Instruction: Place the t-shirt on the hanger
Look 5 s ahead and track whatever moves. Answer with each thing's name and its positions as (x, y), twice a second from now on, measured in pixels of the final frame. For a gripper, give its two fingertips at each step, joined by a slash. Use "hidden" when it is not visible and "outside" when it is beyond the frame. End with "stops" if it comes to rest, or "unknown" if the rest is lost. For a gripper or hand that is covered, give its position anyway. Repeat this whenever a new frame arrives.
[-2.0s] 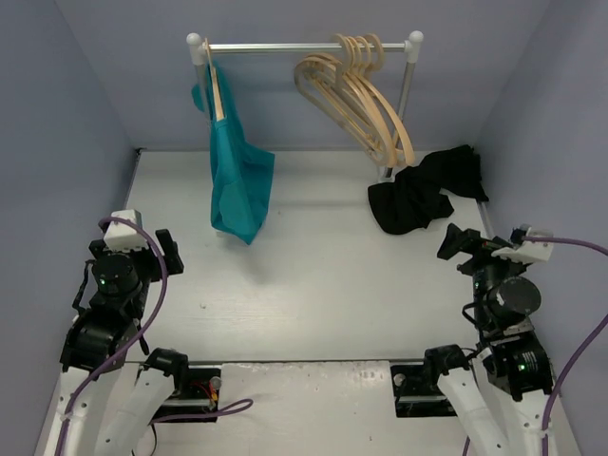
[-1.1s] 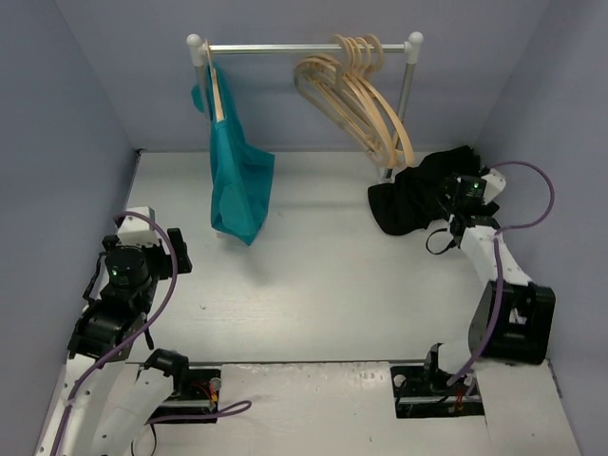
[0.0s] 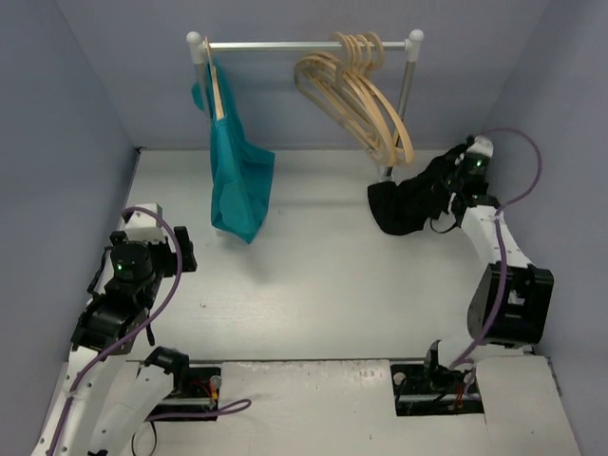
black t-shirt: (425, 192) (445, 218) (369, 209) (339, 241) (309, 274) (309, 274) (309, 274) (309, 274) (309, 273) (308, 265) (307, 261)
robot's left gripper: (154, 245)/(189, 243) (156, 245)/(192, 244) (166, 241)/(200, 243) (157, 223)/(193, 229) (197, 248)/(226, 254) (240, 259)/(266, 262) (302, 285)/(324, 290) (317, 291)/(336, 299) (316, 298)/(323, 301) (304, 295)/(304, 295) (258, 277)/(258, 277)
robot's right gripper: (436, 183)/(436, 183) (466, 138)/(466, 138) (358, 153)/(358, 153) (322, 136)/(322, 136) (310, 221)/(311, 221) (329, 217)/(344, 215) (347, 254)/(355, 252) (338, 263)/(345, 261) (337, 267)/(342, 266) (342, 262)/(342, 262) (361, 253)/(361, 253)

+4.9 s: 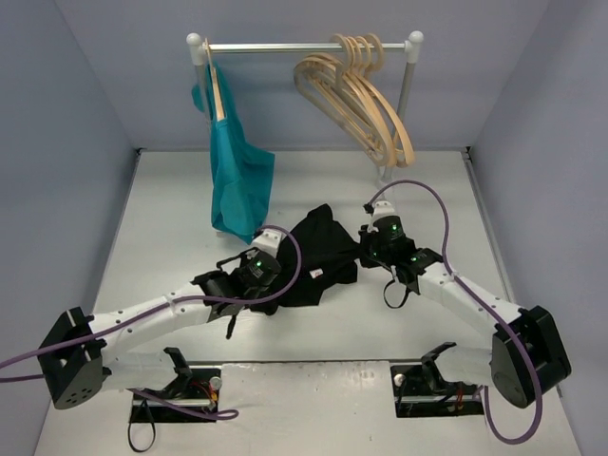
black t-shirt: (307, 260) (306, 263) (306, 265) (306, 264) (307, 264) (306, 261) (304, 211) (303, 237) (302, 266) (302, 276) (301, 276)
robot's left gripper: (261, 276)/(261, 276) (243, 284)/(264, 287) (270, 281)/(294, 283) (262, 296)/(286, 299) (262, 294)/(271, 294) (257, 280)/(257, 280) (239, 152)/(239, 152) (255, 205)/(255, 205) (263, 274)/(263, 274) (258, 260)/(277, 263) (223, 207)/(252, 211)
robot's right gripper: (360, 253)/(360, 253) (353, 272)/(353, 272) (354, 276)/(354, 276) (355, 278)/(355, 278) (355, 277)/(355, 277) (352, 264)/(352, 264) (364, 129)/(364, 129) (352, 193)/(352, 193) (354, 281)/(354, 281) (343, 231)/(358, 227) (376, 148)/(389, 144)

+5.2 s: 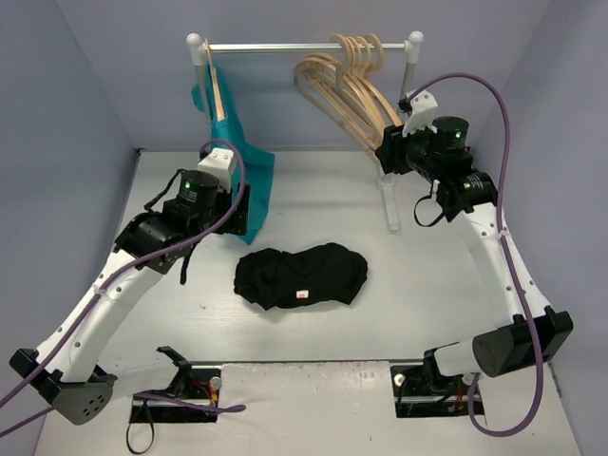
beige hanger: (339, 103) (338, 103) (338, 104) (338, 104) (335, 105) (333, 105) (331, 109) (330, 132) (344, 191) (348, 205) (349, 209)
robot's left gripper: (215, 208)/(244, 214) (213, 223)/(240, 229) (213, 222)/(240, 228) (214, 223)/(240, 229) (214, 223)/(241, 229) (213, 223)/(240, 229) (214, 224)/(241, 229) (226, 239)/(253, 245) (255, 297)/(278, 307) (254, 295)/(272, 301) (258, 295)/(273, 300)
robot's right gripper: (377, 151)/(389, 146) (371, 152)/(378, 150) (362, 142)/(368, 140) (354, 131)/(360, 129) (351, 129)/(355, 128) (350, 123)/(351, 123) (340, 116)/(341, 116) (349, 151)/(349, 150) (366, 217)/(366, 217) (370, 226)/(370, 226) (370, 228)/(370, 228)

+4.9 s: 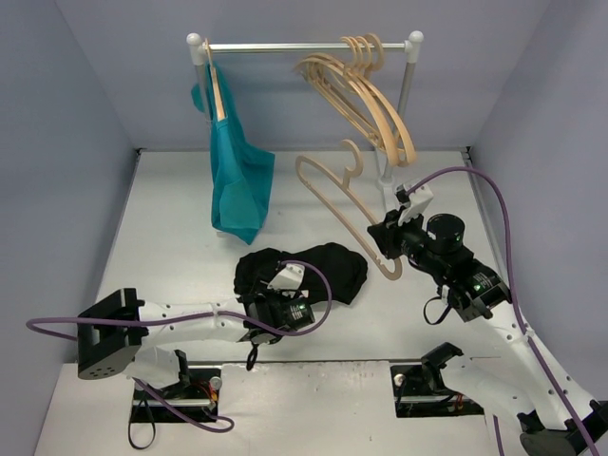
black t-shirt: (301, 276) (301, 276) (300, 274) (285, 268) (278, 266) (273, 265) (265, 263) (261, 261) (257, 262) (251, 264) (243, 265)
beige hanger: (349, 209) (348, 212) (341, 220) (326, 237) (319, 251) (313, 260) (306, 254) (301, 252) (293, 256) (285, 263) (277, 268)
robot's left gripper: (258, 297)/(274, 303) (257, 293)/(264, 295) (254, 263)/(254, 263) (234, 237)/(234, 237) (224, 239)/(224, 239) (225, 236)/(225, 236) (217, 239)/(217, 239) (212, 239)/(212, 239) (209, 232)/(209, 232) (200, 235)/(200, 235) (207, 236)/(207, 236)
robot's right gripper: (369, 227)/(370, 227) (370, 228)/(371, 228) (367, 241)/(367, 241) (360, 258)/(360, 257) (353, 270)/(353, 270) (345, 277)/(345, 276) (334, 271)/(334, 271) (335, 265)/(336, 264) (324, 271)/(324, 270) (323, 275)/(323, 274) (315, 282)/(315, 282)

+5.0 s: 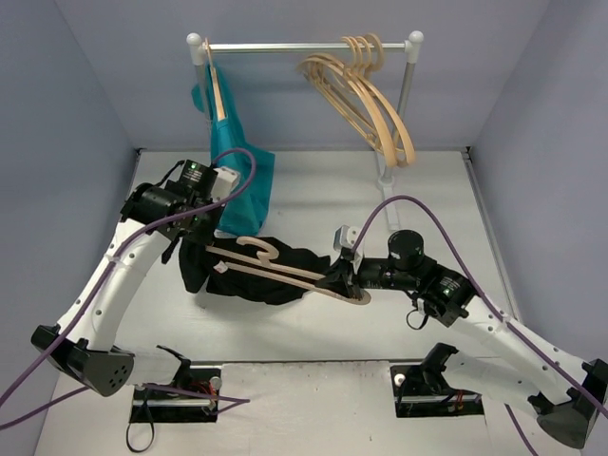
black t-shirt: (245, 265) (209, 260) (202, 259) (202, 256) (205, 256) (197, 236) (206, 231) (213, 234) (215, 231) (215, 231) (218, 237)
beige hanger: (277, 270) (279, 242) (280, 235) (280, 233) (279, 237) (271, 216) (271, 213) (271, 219) (273, 215) (274, 216) (271, 225)
robot's left gripper: (207, 236)/(207, 236) (226, 208)/(226, 208) (226, 209)/(226, 209) (227, 183)/(227, 183) (218, 197)/(218, 197) (237, 187)/(237, 187) (251, 185)/(252, 186) (250, 186)/(251, 187) (256, 186)/(263, 194) (225, 179)/(245, 199) (222, 198)/(234, 224)
robot's right gripper: (315, 282)/(315, 282) (317, 251)/(317, 251) (319, 254)/(320, 253) (313, 250)/(313, 250) (318, 256)/(318, 256) (310, 236)/(310, 235) (309, 231)/(309, 231) (309, 239)/(309, 238) (314, 232)/(314, 232) (315, 233)/(315, 232) (313, 239)/(313, 239)

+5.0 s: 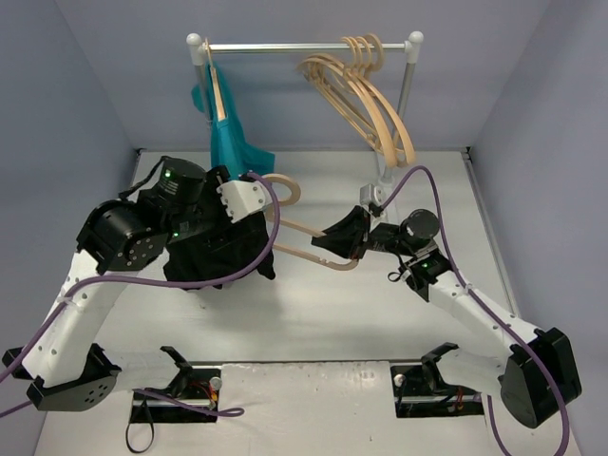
black t-shirt: (218, 237) (217, 242) (216, 245) (215, 248) (212, 252) (211, 256) (210, 261) (209, 265) (211, 265) (218, 269) (229, 276)
beige hanger: (271, 225) (269, 230) (268, 233) (269, 234) (269, 237) (269, 234) (269, 229) (269, 225) (269, 224) (266, 228) (260, 237)
robot's left gripper: (222, 199)/(234, 224) (226, 210)/(235, 237) (240, 218)/(243, 232) (244, 229)/(246, 241) (247, 239)/(247, 239) (246, 237)/(246, 238) (247, 233)/(247, 233) (241, 239)/(241, 239) (243, 239)/(243, 239) (241, 239)/(241, 239) (236, 261)/(236, 261)
robot's right gripper: (313, 239)/(313, 239) (316, 241)/(316, 241) (315, 244)/(315, 243) (317, 243)/(317, 242) (317, 241)/(317, 241) (338, 212)/(344, 194) (341, 229)/(351, 221) (278, 280)/(286, 275) (269, 276)/(277, 271) (280, 272)/(280, 272) (328, 240)/(328, 240)

